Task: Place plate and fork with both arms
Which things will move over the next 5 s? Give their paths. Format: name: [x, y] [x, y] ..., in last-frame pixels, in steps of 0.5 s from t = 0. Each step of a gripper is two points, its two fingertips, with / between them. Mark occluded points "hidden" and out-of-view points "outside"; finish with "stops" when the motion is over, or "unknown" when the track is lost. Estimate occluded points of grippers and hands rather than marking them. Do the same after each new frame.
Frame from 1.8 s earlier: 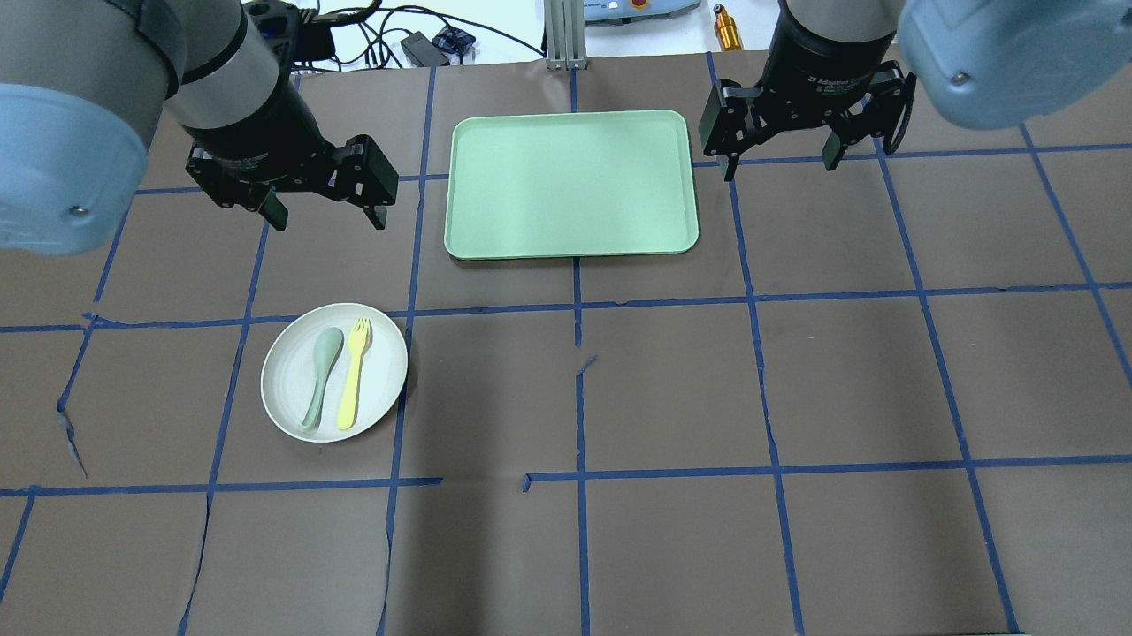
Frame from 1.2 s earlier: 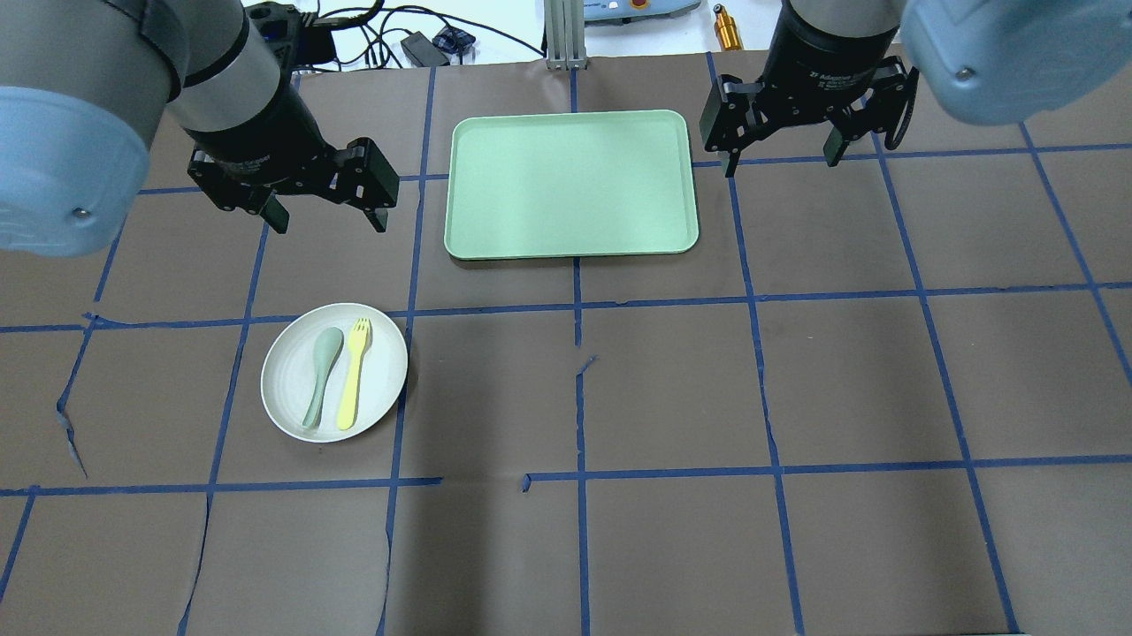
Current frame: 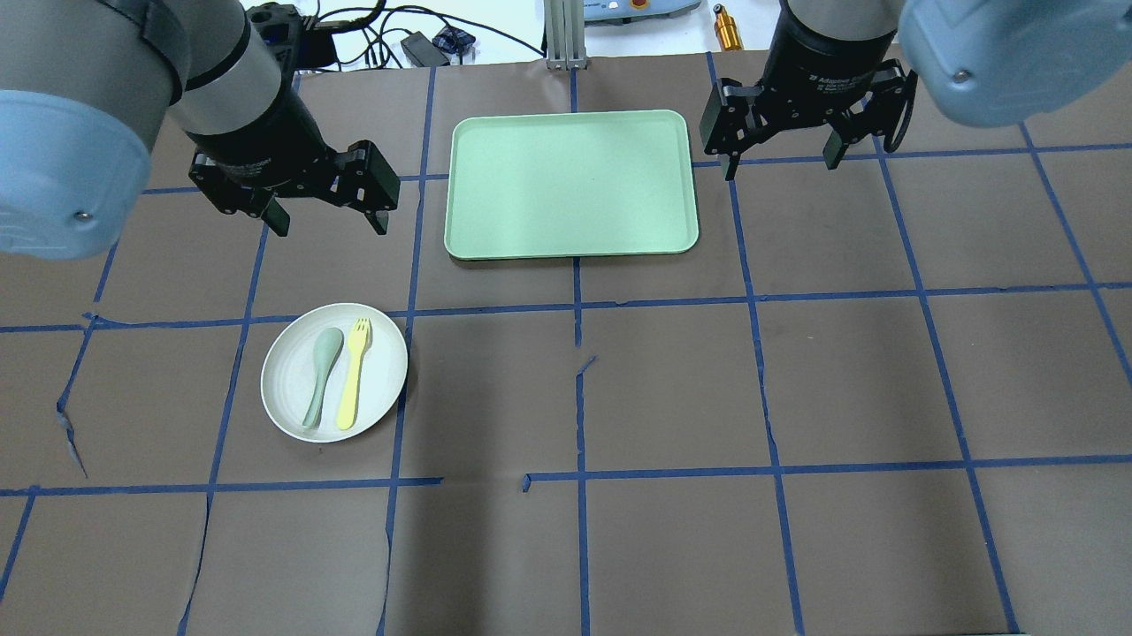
white round plate: [334, 373] [334, 373] [334, 373] [334, 373] [331, 376] [333, 375] [345, 366] [378, 332] [437, 266] [497, 200] [545, 165]
yellow plastic fork: [354, 373] [354, 373] [354, 373] [354, 373] [350, 377] [350, 380] [359, 374] [389, 342] [446, 275] [503, 208] [550, 172]
pale green spoon: [322, 375] [322, 375] [322, 375] [322, 375] [318, 378] [319, 378] [330, 369] [361, 336] [420, 271] [478, 207] [526, 172]
robot's left gripper: [290, 228]/[381, 225] [291, 232]/[381, 229] [290, 264]/[372, 260] [243, 365]/[310, 361] [227, 417]/[281, 408] [260, 409]/[272, 406] [275, 389]/[279, 388] [299, 347]/[301, 345] [362, 250]/[364, 248] [434, 199]/[437, 197] [486, 192]/[488, 190]

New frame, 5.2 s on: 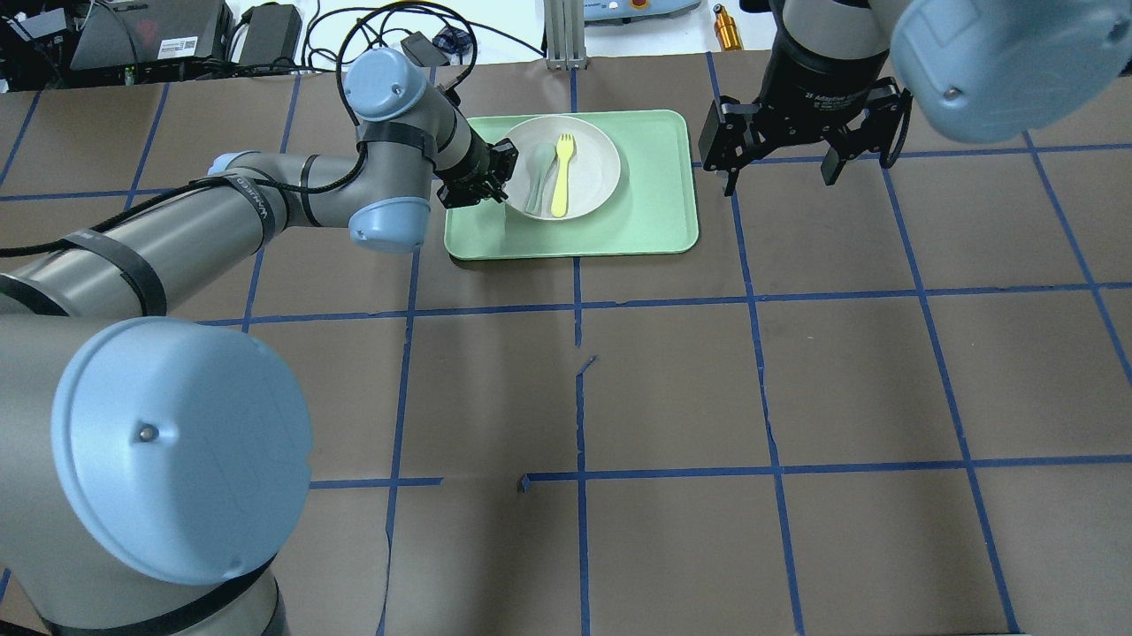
robot's left gripper: [498, 194]/[500, 193] [504, 202]/[507, 199] [434, 195]/[476, 170] [362, 164]/[427, 139] [288, 200]/[373, 180] [291, 227]/[380, 211] [297, 231]/[385, 215] [297, 234]/[385, 219] stops
robot's right gripper: [730, 187]/[822, 178] [730, 188]/[822, 179] [729, 188]/[822, 178] [729, 186]/[821, 176] [728, 183]/[820, 174] [712, 173]/[802, 163] [608, 152]/[684, 144] [558, 147]/[622, 142] [551, 161]/[609, 157] [551, 187]/[603, 184] [554, 203]/[600, 200]

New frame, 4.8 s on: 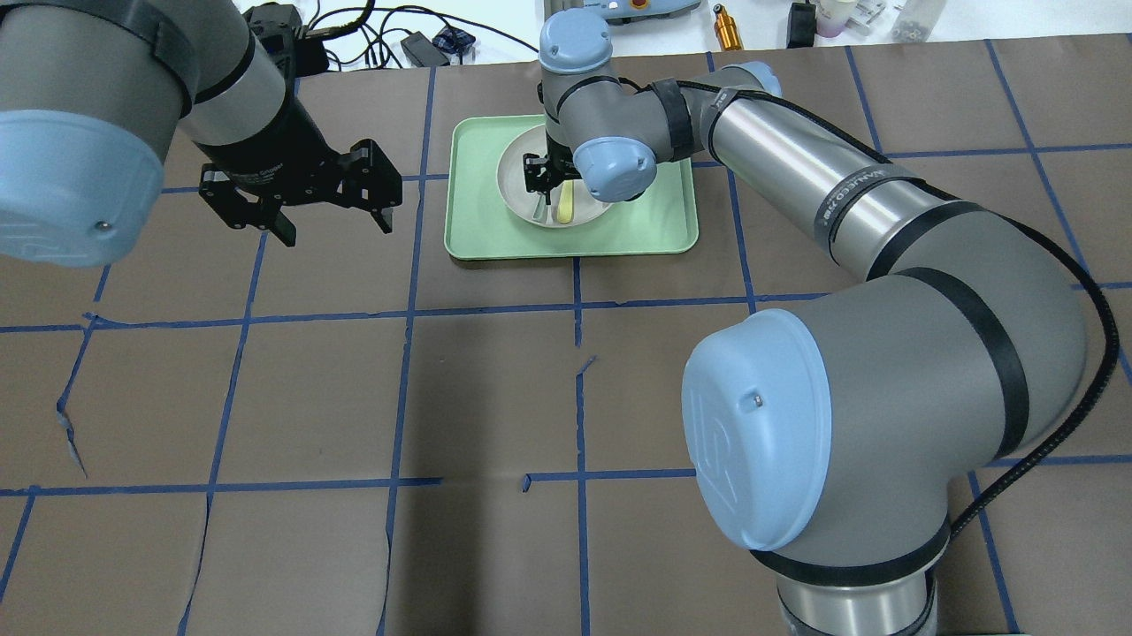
yellow plastic fork: [568, 180] [569, 180] [575, 177] [577, 177] [580, 169] [630, 152] [660, 161] [662, 184] stops
robot's right gripper: [553, 197]/[602, 194] [556, 206]/[598, 203] [566, 208]/[588, 206] [568, 208]/[585, 206] [571, 202]/[589, 200] [623, 162]/[641, 160] [661, 196]/[679, 194] [660, 212]/[680, 210] [655, 188]/[714, 181] [724, 169]/[806, 160] [756, 195]/[851, 184]

